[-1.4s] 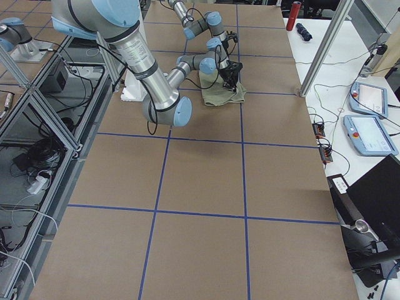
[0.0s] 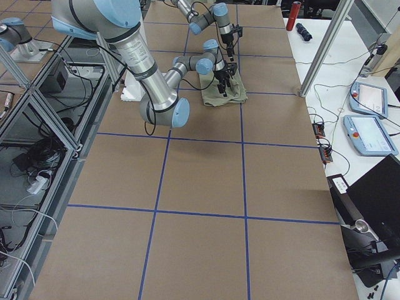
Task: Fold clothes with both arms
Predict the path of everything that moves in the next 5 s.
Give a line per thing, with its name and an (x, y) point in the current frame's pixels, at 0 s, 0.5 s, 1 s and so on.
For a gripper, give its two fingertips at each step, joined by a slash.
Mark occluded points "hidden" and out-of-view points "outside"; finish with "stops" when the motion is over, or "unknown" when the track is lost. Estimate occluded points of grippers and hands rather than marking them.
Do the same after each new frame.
robot's left gripper: (234, 55)/(233, 62) (233, 55)/(232, 62) (233, 54)/(232, 60) (232, 46)/(230, 52) (237, 12)/(233, 18) outside outside outside/(214, 1) outside/(215, 0) stops
robot's right gripper: (230, 88)/(226, 97) (245, 95)/(242, 103) (256, 98)/(253, 106) (254, 99)/(255, 109) (248, 129)/(253, 143) (228, 171)/(233, 189) (209, 191)/(211, 212) stops

